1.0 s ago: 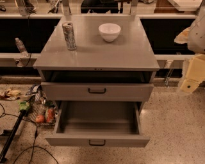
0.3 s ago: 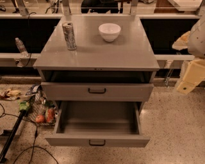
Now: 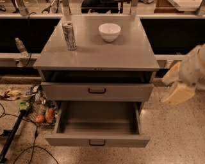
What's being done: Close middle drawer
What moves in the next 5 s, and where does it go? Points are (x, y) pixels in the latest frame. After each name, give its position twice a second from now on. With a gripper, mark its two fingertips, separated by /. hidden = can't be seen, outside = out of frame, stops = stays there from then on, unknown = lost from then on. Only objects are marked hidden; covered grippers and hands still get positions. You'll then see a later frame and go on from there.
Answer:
grey drawer with black handle: (98, 124) (98, 124) (98, 124) (98, 124) (98, 124) (98, 124) (98, 124) (98, 123) (98, 120) (98, 115) (99, 110)
robot gripper: (163, 80)/(162, 101) (148, 115)/(149, 119) (135, 130)/(135, 134) (135, 135)/(135, 139) (133, 142)/(133, 145) (131, 143)/(131, 146) (128, 144)/(128, 147) (126, 143)/(126, 146) (124, 138)/(124, 141) (125, 130)/(125, 133) (125, 125)/(125, 128)

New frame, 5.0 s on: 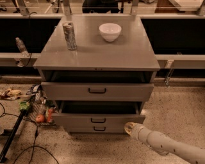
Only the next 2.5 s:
grey drawer with black handle: (99, 110) (99, 107) (99, 106) stops
robot gripper: (125, 125)/(125, 128) (125, 121)/(124, 124) (126, 121)/(125, 123) (128, 122)/(128, 124) (130, 123)/(130, 125) (139, 126)/(138, 129)

